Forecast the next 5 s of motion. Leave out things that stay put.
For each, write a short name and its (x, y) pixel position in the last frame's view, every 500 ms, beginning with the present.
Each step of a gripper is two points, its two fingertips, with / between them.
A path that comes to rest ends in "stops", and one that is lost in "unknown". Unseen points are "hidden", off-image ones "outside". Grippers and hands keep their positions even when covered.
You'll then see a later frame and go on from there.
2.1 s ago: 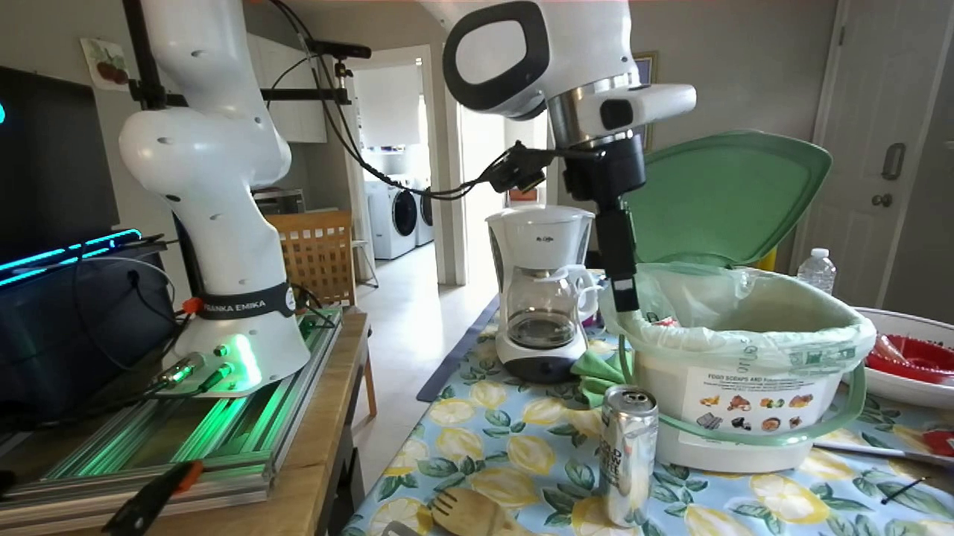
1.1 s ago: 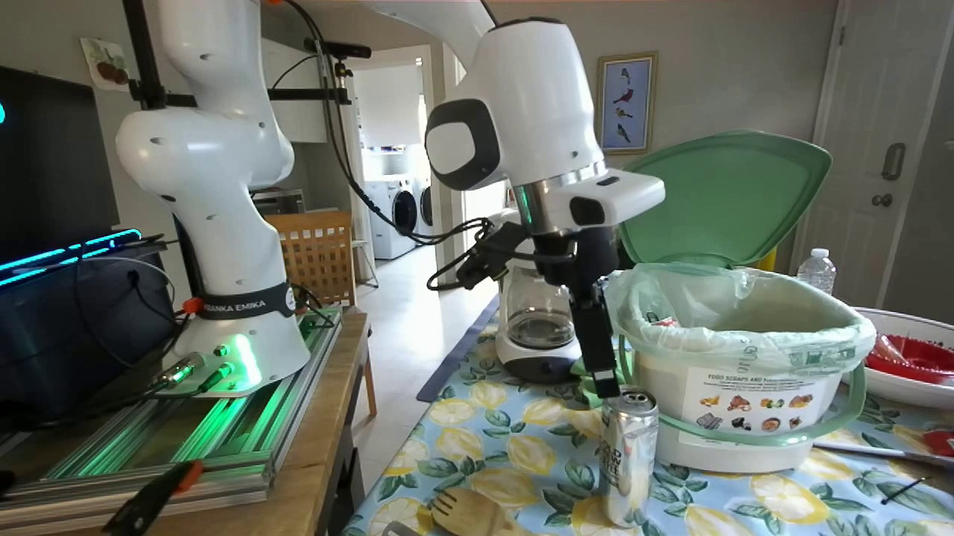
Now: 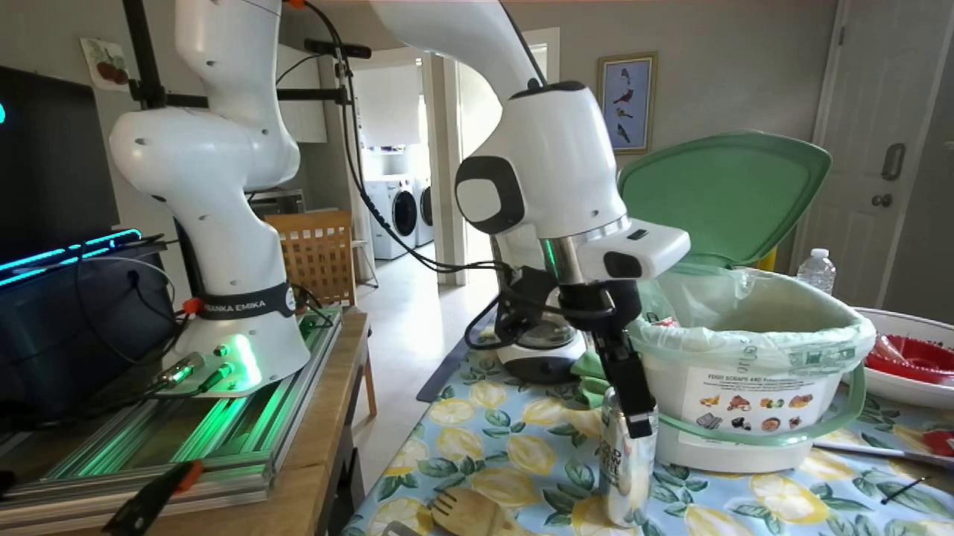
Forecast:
silver drink can: (628, 456) (634, 449) (645, 446) (678, 425) (737, 348) (762, 240) (742, 197) (726, 203) (721, 210) hidden hidden
gripper: (639, 433)/(620, 388) (648, 426)/(633, 396) (655, 412)/(639, 385) (688, 385)/(667, 365) (745, 297)/(717, 290) (769, 178)/(737, 183) (736, 144)/(712, 145) (727, 162)/(707, 156) (725, 174)/(704, 162) (733, 185)/(706, 166) (750, 220)/(724, 202)

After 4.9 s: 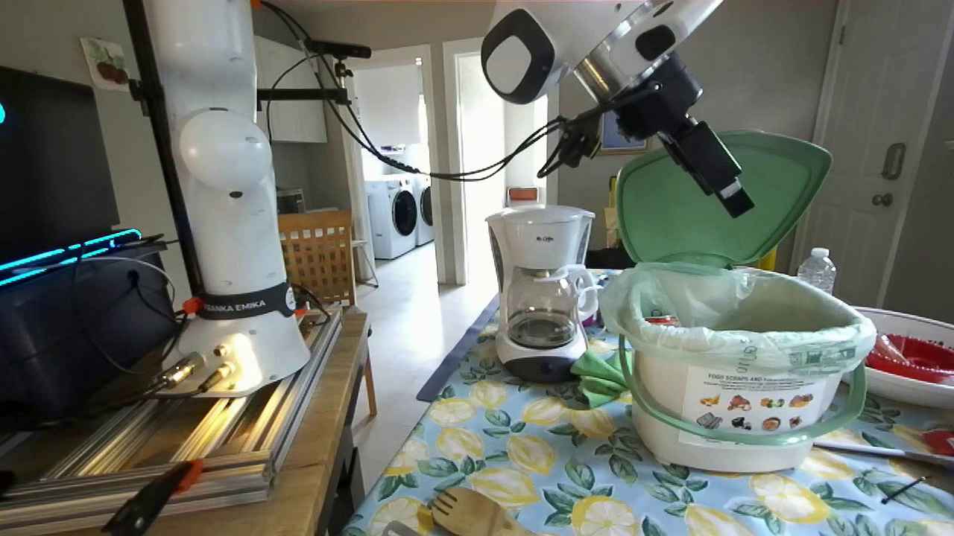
green bin lid: (717, 201) (717, 201) (717, 201) (717, 201) (717, 201) (717, 201) (717, 201) (718, 201) (725, 207) (733, 217) (745, 301)
gripper: (743, 210)/(717, 191) (775, 219)/(746, 206) (793, 180)/(762, 177) (781, 141)/(754, 150) (768, 111)/(741, 122) (758, 97)/(732, 101) (719, 107)/(699, 103) (700, 136)/(685, 129) (703, 154)/(688, 145) (714, 157)/(697, 153) (725, 160)/(707, 164)

